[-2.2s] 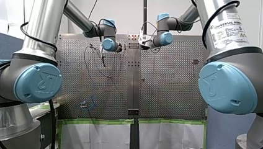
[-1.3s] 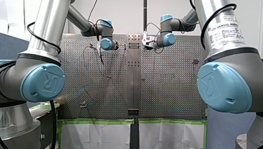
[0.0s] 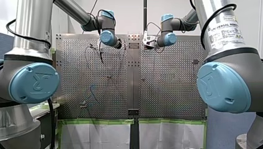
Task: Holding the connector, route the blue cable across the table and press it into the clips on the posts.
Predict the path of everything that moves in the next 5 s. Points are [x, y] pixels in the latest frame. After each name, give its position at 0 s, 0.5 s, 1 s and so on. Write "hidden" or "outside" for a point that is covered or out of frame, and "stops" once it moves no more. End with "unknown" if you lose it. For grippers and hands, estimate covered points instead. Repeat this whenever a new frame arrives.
robot's left gripper: [121, 45] [127, 43] [130, 47] [131, 44] [135, 46] [135, 51] [134, 51] [133, 52] [134, 59] [132, 66] [131, 79]
robot's right gripper: [146, 47] [146, 47] [146, 47] [146, 47] [146, 47] [146, 47] [146, 47] [146, 48] [147, 55] [149, 69] [154, 77]

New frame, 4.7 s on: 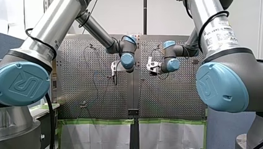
blue cable with connector: [108, 73] [111, 73] [112, 73] [113, 73] [113, 73] [114, 73] stops
robot's left gripper: [131, 69] [132, 83] [137, 83] [138, 82] [140, 83] [139, 80] [138, 80] [138, 77] [140, 78] [138, 79] [144, 79]
robot's right gripper: [151, 73] [154, 78] [152, 79] [157, 81] [158, 81] [159, 81] [160, 81] [160, 79] [161, 80] [165, 82] [167, 82]

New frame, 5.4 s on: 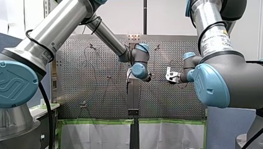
robot's left gripper: [150, 78] [149, 79] [150, 80] [154, 75] [153, 77] [154, 82] [154, 80] [154, 80] [154, 79] [153, 79] [156, 71]
robot's right gripper: [169, 82] [168, 82] [168, 82] [168, 82] [168, 82] [168, 82] [168, 82] [168, 82] [167, 82] [168, 81] [168, 73]

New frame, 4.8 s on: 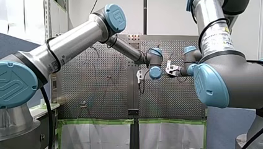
blue cable with connector: [116, 71] [116, 70] [117, 69] [117, 69] [118, 68] [118, 68] stops
robot's left gripper: [155, 76] [156, 65] [153, 63] [152, 57] [152, 52] [152, 48] [151, 48] [151, 48] [153, 47] [152, 51] [151, 49]
robot's right gripper: [168, 75] [170, 72] [170, 64] [169, 57] [169, 51] [171, 48] [171, 47] [170, 46] [173, 45] [173, 47] [174, 47]

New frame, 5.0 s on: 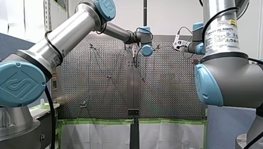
robot's left gripper: [151, 49] [152, 49] [154, 52] [155, 50] [160, 44] [155, 36] [151, 29] [146, 20] [140, 17] [139, 26] [137, 37]

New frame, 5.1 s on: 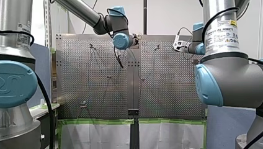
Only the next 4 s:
robot's left gripper: [136, 40] [133, 50] [129, 61] [127, 64] stops

